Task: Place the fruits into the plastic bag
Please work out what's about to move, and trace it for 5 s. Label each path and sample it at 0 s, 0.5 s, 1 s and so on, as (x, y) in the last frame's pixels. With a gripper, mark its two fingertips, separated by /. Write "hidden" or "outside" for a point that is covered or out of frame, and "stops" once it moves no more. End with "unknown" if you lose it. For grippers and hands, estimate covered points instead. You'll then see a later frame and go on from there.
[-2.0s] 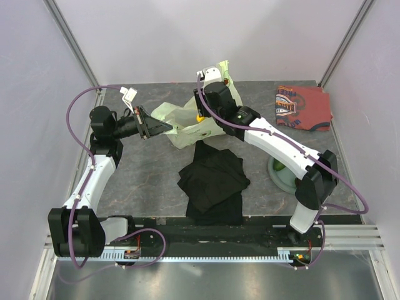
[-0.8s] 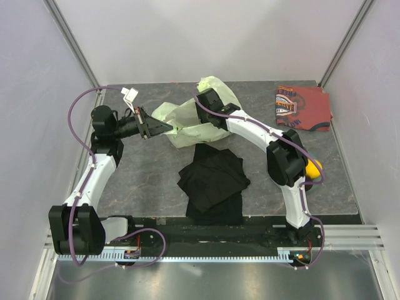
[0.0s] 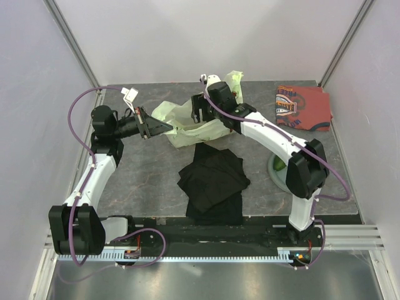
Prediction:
dark green avocado: (281, 161) (281, 161) (281, 161) (281, 161) (281, 161) (281, 161) (281, 162) (280, 159) (274, 147) (251, 135) (210, 133)
robot's right gripper: (193, 115)/(208, 111) (187, 112)/(200, 106) (198, 109)/(211, 102) (239, 122)/(256, 120) (267, 141)/(284, 144) (275, 154)/(292, 161) (276, 157)/(290, 164) (276, 156)/(287, 162) (271, 144)/(282, 149) (248, 135)/(256, 133) (207, 138)/(214, 130)

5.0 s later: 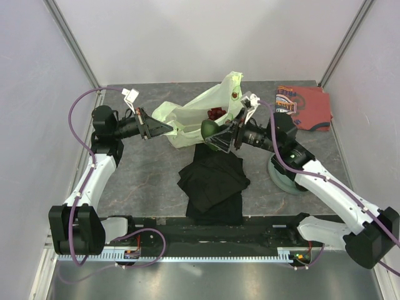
dark green avocado: (211, 134) (204, 114) (191, 123) hidden hidden hidden hidden hidden (190, 131) stops
robot's right gripper: (207, 137)/(214, 130) (199, 116)/(208, 110) (187, 128)/(197, 120) (187, 128)/(198, 120) (184, 127)/(195, 120) (189, 134)/(200, 129) (189, 135)/(202, 129) (191, 136)/(202, 131) (187, 120)/(197, 114) (197, 127)/(207, 119) (243, 143)/(252, 142)

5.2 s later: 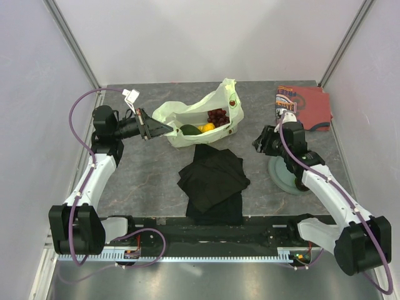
round green lime: hidden hidden (298, 152) (298, 153) (299, 154) (298, 151) (289, 134) (247, 125) (203, 116) (198, 115) hidden
robot's right gripper: (254, 143)/(264, 145) (276, 149)/(291, 156) (286, 142)/(305, 149) (290, 146)/(310, 153) (290, 151)/(310, 156) (290, 150)/(308, 156) (284, 132)/(302, 138) (240, 127)/(251, 119) (194, 121)/(207, 109) (192, 115)/(211, 108) (192, 132)/(210, 125)

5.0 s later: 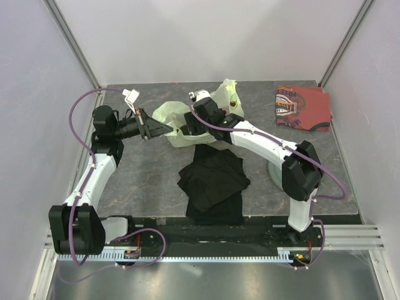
large yellow-orange fruit: hidden (312, 168) (312, 168) (312, 168) (312, 168) (312, 168) hidden (312, 168) (312, 168) (312, 168) (306, 162)
robot's right gripper: (193, 131)/(210, 125) (193, 139)/(210, 132) (194, 140)/(210, 134) (193, 139)/(211, 132) (187, 131)/(202, 121) (196, 136)/(209, 122) (257, 119)/(278, 119) (301, 145)/(320, 157) (311, 155)/(329, 168) (306, 161)/(323, 174) (306, 161)/(321, 172)

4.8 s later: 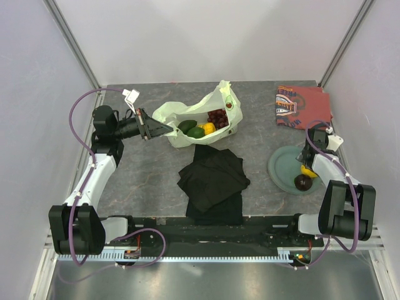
large yellow-orange fruit: (311, 167) (300, 156) (288, 144) (243, 131) (199, 132) (197, 128) (197, 125) hidden hidden hidden (216, 133)
robot's right gripper: (306, 162)/(321, 173) (306, 153)/(321, 164) (282, 137)/(295, 143) (235, 131)/(243, 124) (190, 134)/(201, 123) (191, 116)/(207, 110) (187, 126)/(204, 119) (203, 131)/(219, 125) (212, 131)/(228, 126) (210, 132)/(227, 127) (201, 128)/(220, 122)

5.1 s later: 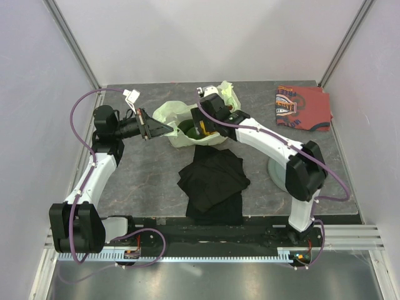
dark purple mangosteen: hidden (303, 182) (303, 182) (303, 182) (303, 182) (303, 182) (300, 181) (297, 172) (282, 154) (258, 136) (221, 129)
robot's right gripper: (199, 127)/(218, 121) (191, 122)/(209, 110) (254, 102)/(277, 104) (284, 134)/(303, 146) (293, 159)/(312, 171) (296, 171)/(313, 184) (295, 173)/(311, 186) (296, 163)/(307, 173) (288, 152)/(299, 161) (262, 131)/(270, 131) (213, 129)/(219, 119)

